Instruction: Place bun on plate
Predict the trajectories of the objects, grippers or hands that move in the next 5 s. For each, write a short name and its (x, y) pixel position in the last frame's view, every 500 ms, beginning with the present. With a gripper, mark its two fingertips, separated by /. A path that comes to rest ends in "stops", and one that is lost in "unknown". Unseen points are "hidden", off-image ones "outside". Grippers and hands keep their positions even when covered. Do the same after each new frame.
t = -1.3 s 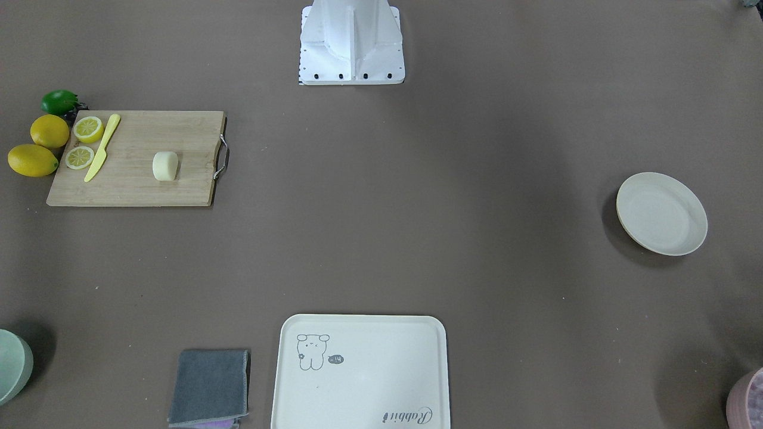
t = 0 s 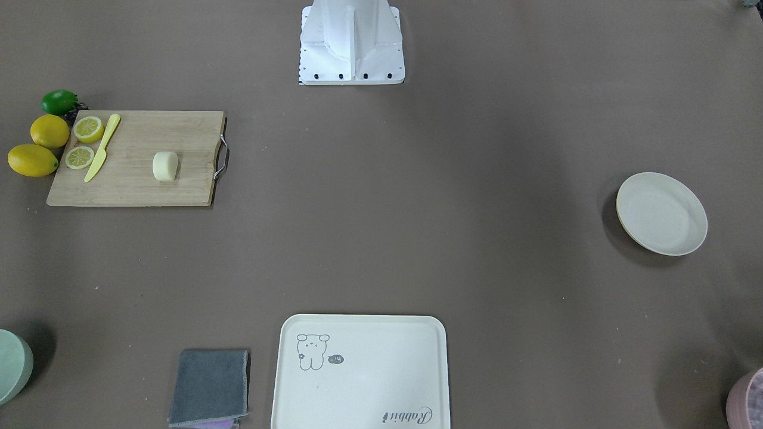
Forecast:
round white plate: (662, 213) (662, 213) (662, 213) (662, 213) (662, 213) (662, 213) (662, 213) (662, 213) (658, 221) (651, 236) (598, 240)
robot's left gripper: outside outside outside outside/(760, 240) outside/(737, 231) (755, 241)/(717, 229) (733, 241)/(698, 229) (716, 241)/(685, 228) (699, 234)/(695, 232) (702, 245)/(700, 244) (672, 261)/(670, 260)

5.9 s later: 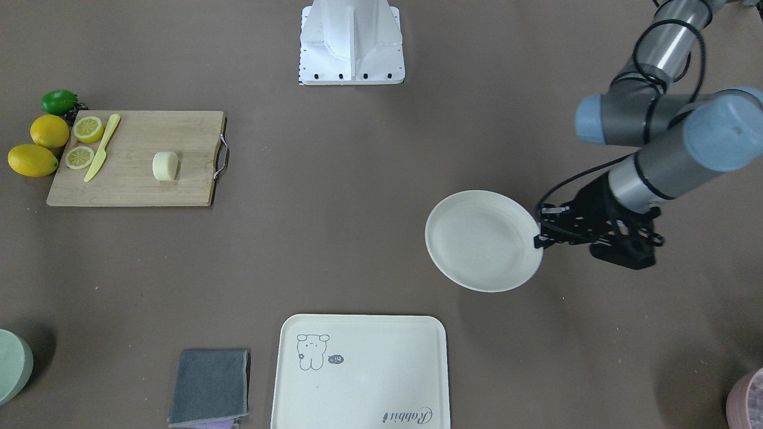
round white plate: (484, 241) (379, 207) (353, 197) (341, 192) stops
robot's left gripper: (496, 236)/(494, 236) (420, 209)/(418, 208) (389, 189)/(385, 188) (421, 202)/(390, 191) (544, 238)/(500, 223) (660, 271)/(613, 256) (700, 285)/(650, 269) (705, 288)/(654, 271) stops
robot's right gripper: outside outside outside outside outside (77, 187)/(24, 200) (140, 164)/(93, 170) (172, 155)/(127, 159) (183, 154)/(141, 160) (181, 157)/(144, 163) (175, 160)/(153, 164)

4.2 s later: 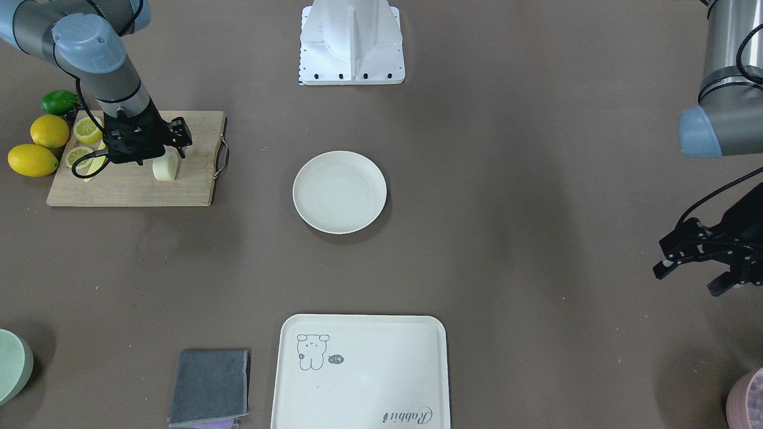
small pale bun: (166, 166) (164, 168) (163, 171) (175, 174) (240, 179) (293, 183) (332, 188) (341, 194) (345, 197) stops
robot's left gripper: (710, 291)/(658, 274) (709, 291)/(658, 275) (710, 291)/(658, 275) (710, 291)/(658, 275) (708, 291)/(656, 273) (711, 290)/(660, 273) (738, 289)/(685, 270) (750, 287)/(697, 270) (754, 287)/(701, 270) outside/(743, 277) outside
robot's right gripper: (184, 155)/(142, 162) (180, 158)/(145, 164) (170, 162)/(160, 163) (170, 167)/(164, 168) (229, 176)/(224, 177) (299, 173)/(295, 175) (330, 182)/(326, 184) (344, 175)/(327, 184) (356, 160)/(318, 182) (324, 180)/(280, 203) (190, 225)/(133, 250)

